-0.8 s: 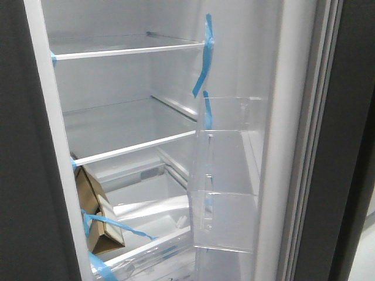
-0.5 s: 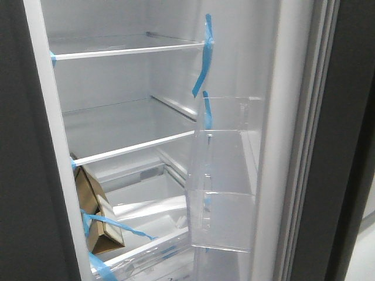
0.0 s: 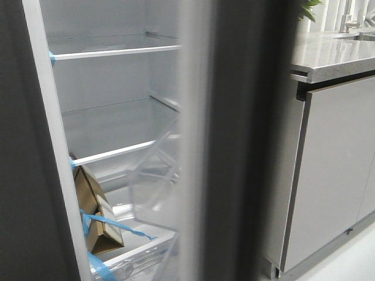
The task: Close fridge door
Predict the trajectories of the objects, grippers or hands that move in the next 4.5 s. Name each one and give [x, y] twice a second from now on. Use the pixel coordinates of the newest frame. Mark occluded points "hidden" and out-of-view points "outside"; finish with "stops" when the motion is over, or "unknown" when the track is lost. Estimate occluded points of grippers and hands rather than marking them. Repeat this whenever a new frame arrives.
dark gray fridge door: [224, 139] [192, 137] [165, 135] [161, 135] [156, 135] stops

